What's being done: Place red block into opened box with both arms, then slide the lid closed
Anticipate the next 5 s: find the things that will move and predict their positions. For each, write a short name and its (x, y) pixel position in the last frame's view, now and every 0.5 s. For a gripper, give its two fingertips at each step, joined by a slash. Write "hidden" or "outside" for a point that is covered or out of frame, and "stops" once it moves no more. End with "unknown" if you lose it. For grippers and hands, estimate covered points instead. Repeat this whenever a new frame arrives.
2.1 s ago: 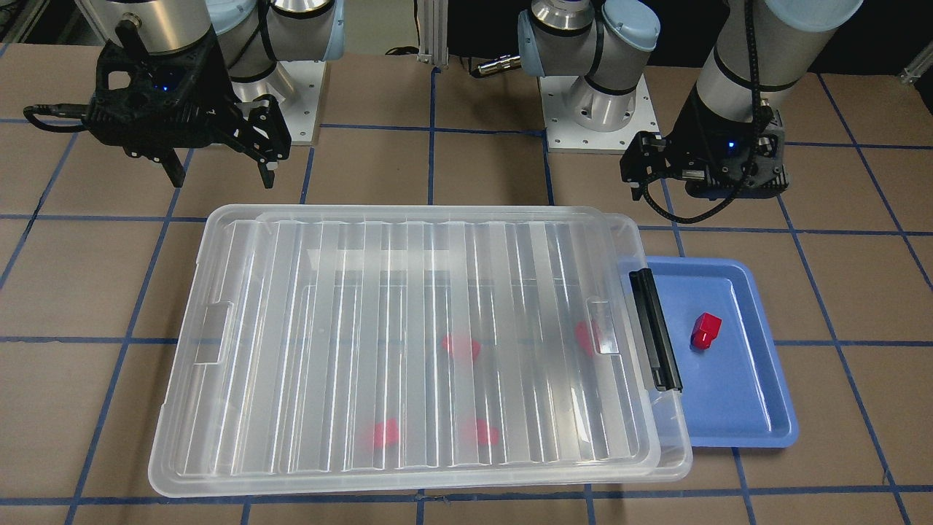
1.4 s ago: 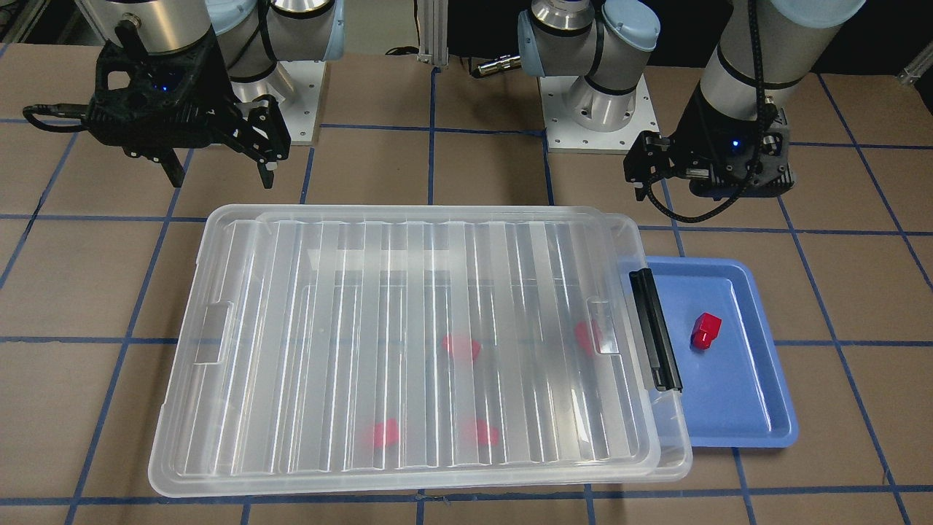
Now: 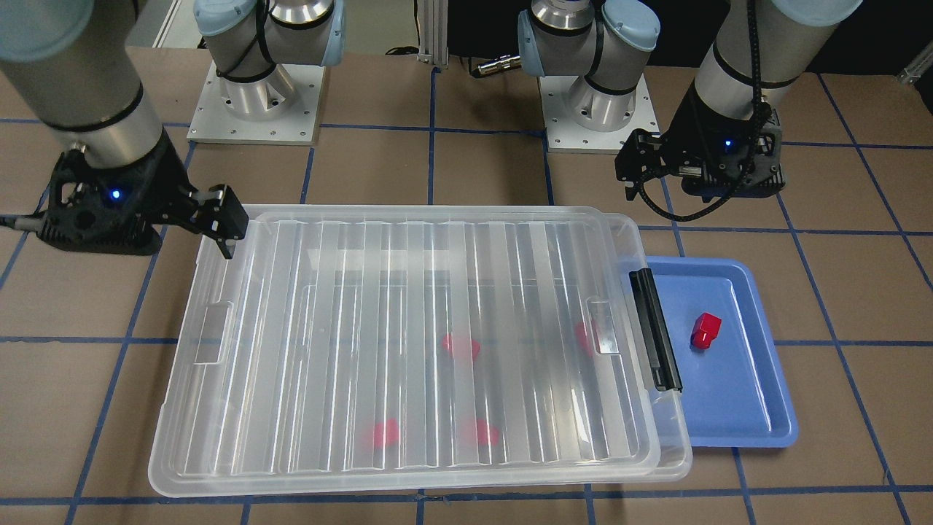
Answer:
clear plastic lid: (407, 344) (407, 344) (406, 344) (391, 344) (373, 344) (329, 343) (286, 342) (256, 341) stops
robot's left gripper: (700, 197)/(631, 195) (699, 197)/(631, 195) (700, 198)/(632, 196) (701, 197)/(633, 196) (719, 204)/(651, 204) (801, 224)/(735, 217) (811, 256)/(748, 244) (780, 292)/(722, 274) (755, 315)/(703, 291) (753, 325)/(705, 299) (749, 333)/(704, 308)
robot's right gripper: (229, 250)/(151, 247) (225, 316)/(150, 318) (201, 333)/(128, 335) (196, 339)/(123, 345) (161, 344)/(87, 352) (92, 340)/(17, 348) (43, 333)/outside (31, 331)/outside (22, 331)/outside (20, 282)/outside (113, 211)/(20, 211)

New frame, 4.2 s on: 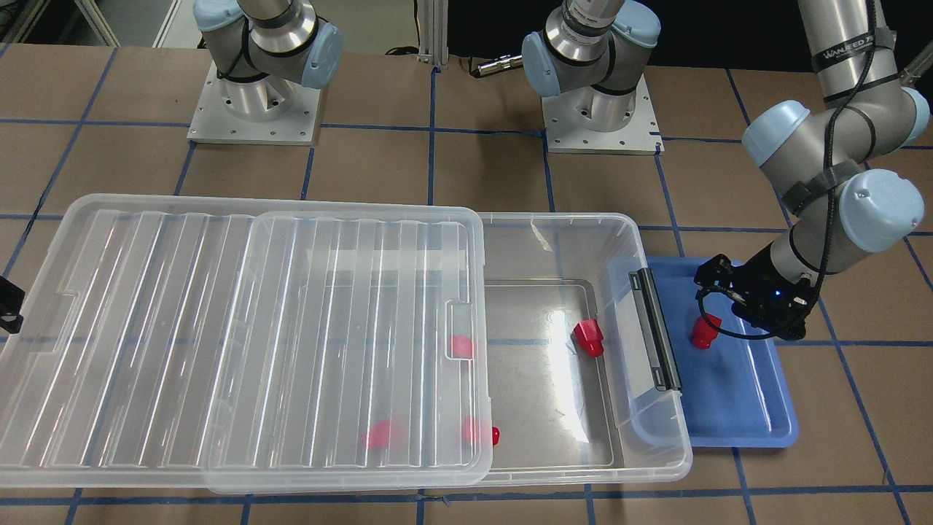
red block: (706, 331) (706, 331) (706, 331) (706, 331) (717, 338) (738, 336) (763, 313) (694, 293) (633, 293) (580, 313) (565, 321)
robot's left gripper: (751, 320)/(700, 295) (753, 326)/(706, 301) (747, 336)/(701, 311) (739, 344)/(694, 317) (723, 342)/(702, 330) (737, 345)/(722, 337) (776, 312)/(758, 306) (719, 283)/(699, 279) (615, 285)/(596, 283) (577, 311)/(560, 310) (567, 323)/(551, 322)
robot's right gripper: (15, 326)/outside (40, 250)/outside (157, 203)/(66, 201) (226, 195)/(140, 192) stops

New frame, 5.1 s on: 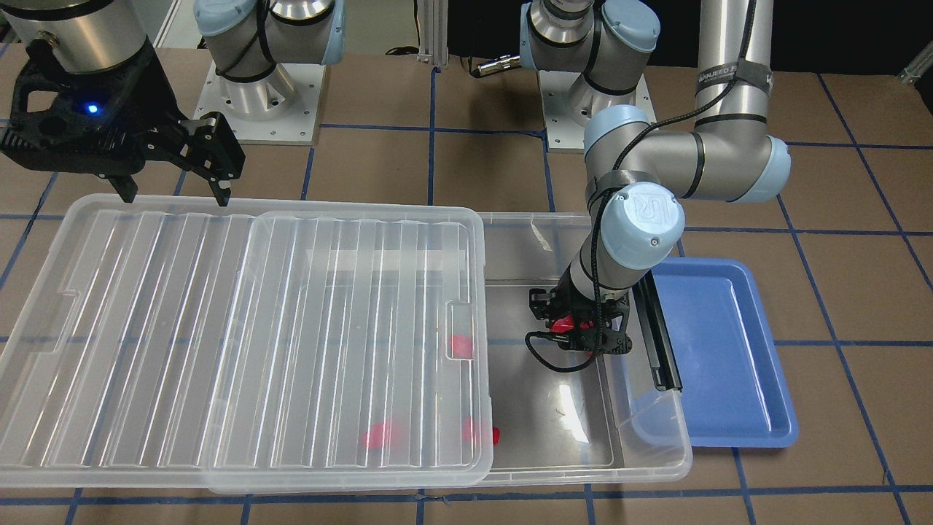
clear plastic lid: (254, 341) (254, 341) (254, 341) (254, 341) (254, 341) (254, 341) (254, 341) (254, 341) (254, 341) (267, 342) (286, 343)
red block: (563, 322) (556, 323) (550, 324) stops
robot's left gripper: (564, 326)/(548, 325) (553, 325)/(538, 324) (553, 322)/(538, 321) (562, 324)/(532, 322) (587, 325)/(534, 321) (633, 301)/(569, 297) (669, 247)/(600, 243) (683, 223)/(614, 220) (675, 212)/(609, 208) stops
robot's right gripper: (222, 200)/(136, 196) (222, 200)/(136, 196) (223, 200)/(136, 196) (223, 200)/(136, 196) (223, 201)/(137, 197) (223, 202)/(137, 199) (174, 213)/(87, 209) (33, 251)/outside outside (2, 315)/outside (45, 325)/outside

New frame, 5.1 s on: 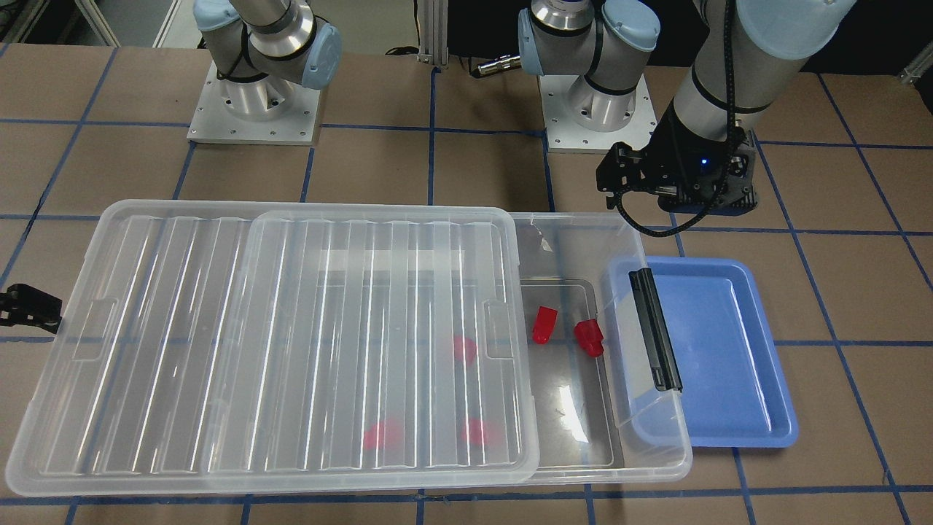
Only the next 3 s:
clear plastic lid: (292, 343) (335, 343) (378, 344) (400, 344) (416, 344) (432, 344) (432, 344)
robot's right gripper: (57, 328)/outside (105, 334)/(32, 347) (147, 336)/(76, 347) (175, 336)/(105, 344) (199, 337)/(129, 345) (174, 326)/(96, 333) (211, 228)/(126, 230)

